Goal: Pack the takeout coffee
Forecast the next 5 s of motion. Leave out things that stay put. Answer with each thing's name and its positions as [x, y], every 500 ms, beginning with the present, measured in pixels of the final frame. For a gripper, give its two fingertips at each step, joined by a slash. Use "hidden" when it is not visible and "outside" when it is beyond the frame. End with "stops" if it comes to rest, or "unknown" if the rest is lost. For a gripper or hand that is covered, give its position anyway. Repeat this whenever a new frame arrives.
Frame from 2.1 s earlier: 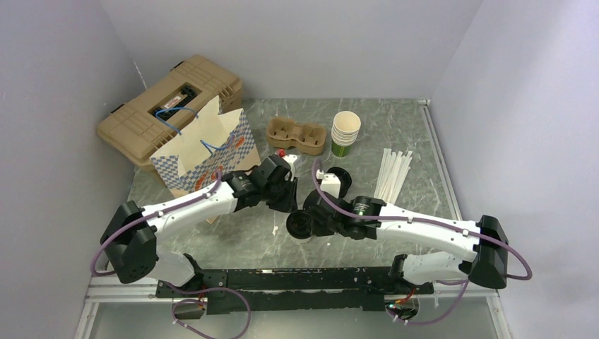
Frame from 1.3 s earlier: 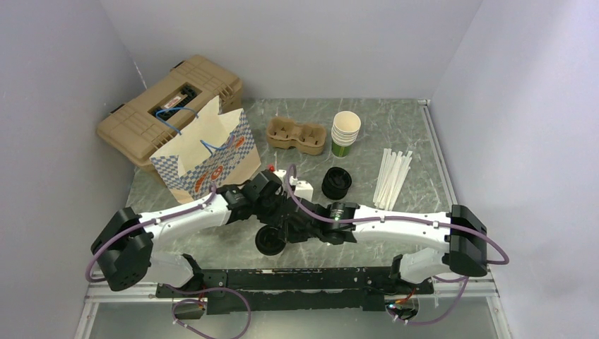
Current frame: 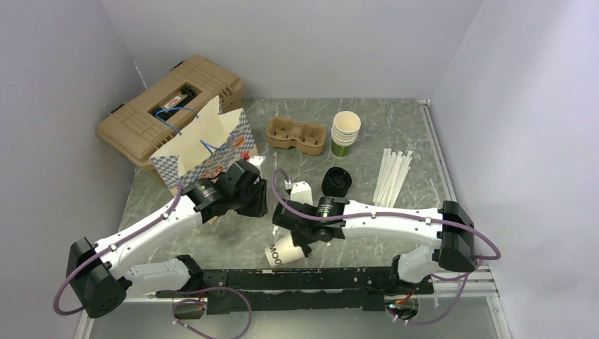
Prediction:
white coffee cup with black lid: [287, 250] [287, 250] [287, 249] [286, 248] [286, 245] [288, 241] [291, 236] [296, 236] [293, 238] [293, 240] [296, 236]
robot's left gripper: [258, 209]/[266, 211] [253, 226]/[270, 229] [265, 241]/[288, 252] [270, 240]/[292, 255] [272, 241]/[289, 255] [282, 231]/[298, 246] [284, 234]/[296, 252] [286, 239]/[294, 259] [285, 242]/[291, 264] [283, 243]/[289, 265] [280, 231]/[291, 257]
robot's right gripper: [298, 238]/[298, 238] [305, 240]/[314, 238] [319, 242]/[334, 240] [327, 245]/[343, 244] [329, 245]/[343, 244] [319, 238]/[337, 235] [313, 227]/[333, 219] [302, 230]/[323, 219] [291, 237]/[309, 224] [291, 237]/[304, 226] [295, 233]/[309, 223]

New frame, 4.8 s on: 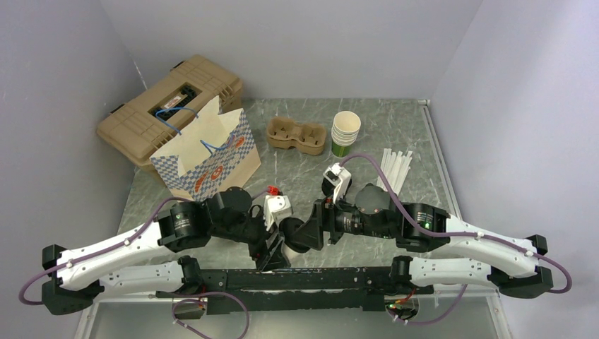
white coffee cup with black lid: [293, 240] [300, 231] [307, 214] [290, 206] [278, 200] [273, 198] stops
robot's left gripper: [283, 240]/[290, 264] [274, 223]/[290, 247] [255, 216]/[278, 235] [234, 214]/[261, 227] [227, 213]/[254, 225] stops
robot's right gripper: [292, 236]/[305, 225] [299, 226]/[317, 217] [300, 209]/[321, 201] [284, 198]/[304, 190] [266, 194]/[285, 186] [264, 194]/[283, 186] [259, 191]/[282, 181] [259, 188]/[283, 178] [291, 146]/[314, 140] [329, 118]/[344, 116] [332, 120]/[343, 119]

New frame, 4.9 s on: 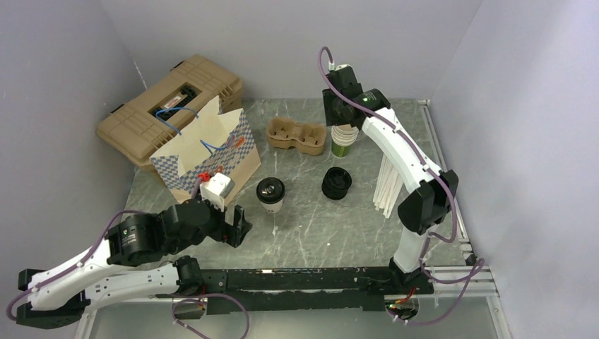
dark paper cup: [346, 128] [346, 128] [346, 128] [346, 128] [346, 128] [346, 128] [347, 128] [349, 128] [349, 120] [351, 107] [349, 119]
robot's right gripper: [332, 120]/[343, 119] [334, 122]/[342, 121] [334, 120]/[341, 119] [333, 122]/[338, 121] [333, 123]/[338, 122] [334, 123]/[337, 123] [335, 124]/[336, 124] [340, 122]/[340, 122] [343, 113]/[343, 113] [344, 99]/[345, 99] [348, 119]/[348, 119]

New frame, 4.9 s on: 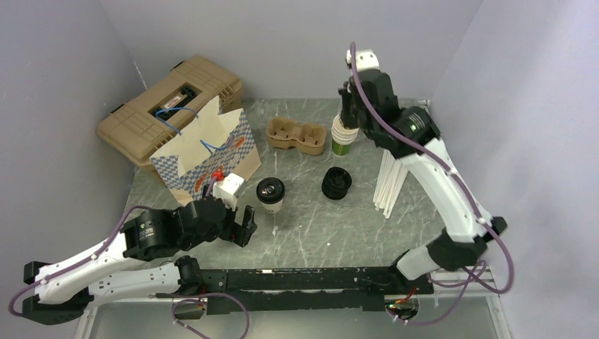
dark paper cup: [350, 111] [341, 173] [334, 209] [321, 218] [318, 221] stops
robot's right gripper: [348, 109]/[348, 109] [341, 174]/[341, 174] [329, 208]/[329, 208] [314, 218]/[314, 218] [308, 223]/[308, 222] [303, 227]/[313, 220] [317, 197]/[329, 192] [346, 180]/[358, 179] stops

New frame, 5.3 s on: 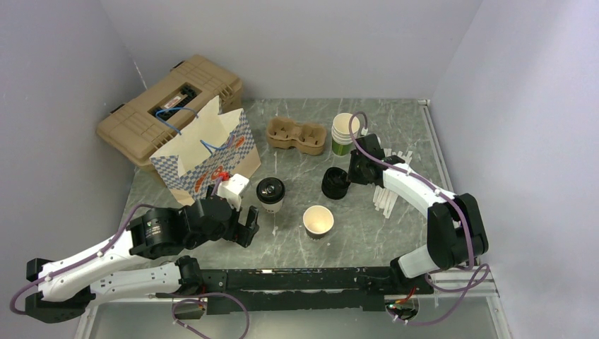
black plastic lid: [337, 180] [337, 177] [324, 176] [284, 179] [259, 182] stops
checkered paper bag: [206, 156] [206, 156] [206, 156] [206, 156] [206, 156] [206, 157] [204, 161] [204, 163] [200, 161] [195, 160] [194, 159]
robot's left gripper: [232, 211]/[258, 227] [232, 211]/[257, 227] [232, 211]/[258, 227] [235, 210]/[260, 226] [232, 208]/[258, 221] [241, 186]/[269, 191] [244, 173]/[264, 170] [237, 178]/[254, 173] [241, 187]/[256, 183] stops
robot's right gripper: [348, 178]/[352, 179] [350, 179]/[350, 179] [352, 172]/[352, 172] [357, 164]/[357, 164] [353, 162]/[353, 162] [344, 163]/[345, 163] [349, 162]/[350, 162] [351, 163]/[352, 163] stops

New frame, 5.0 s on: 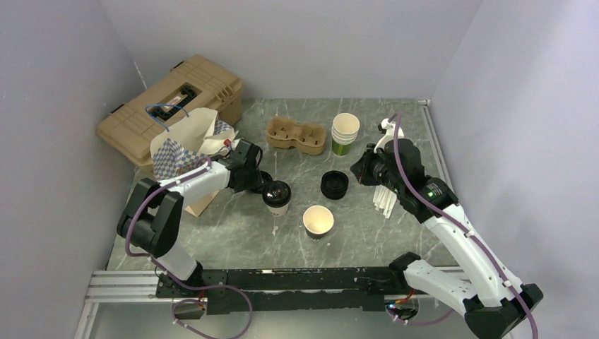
black plastic lid: [259, 182] [260, 181] [260, 180] [253, 160] [253, 147] [262, 145] [273, 152] [278, 156] [276, 157] [274, 161] [273, 164]
robot's left gripper: [242, 188]/[257, 184] [244, 188]/[254, 185] [247, 185]/[249, 185] [239, 162]/[241, 162] [237, 149]/[239, 149] [251, 141]/[253, 141] [268, 151]/[269, 152] [277, 154]/[277, 154] [275, 155]/[275, 155] [275, 157]/[275, 158] [274, 160]/[274, 160]
robot's right gripper: [352, 167]/[353, 167] [352, 167]/[353, 167] [352, 167]/[353, 167] [352, 167]/[353, 167] [348, 167]/[349, 167] [334, 168]/[339, 166] [322, 166]/[325, 159] [295, 172]/[296, 164] [284, 167]/[285, 159] [275, 167]/[275, 159] [274, 167]/[274, 159]

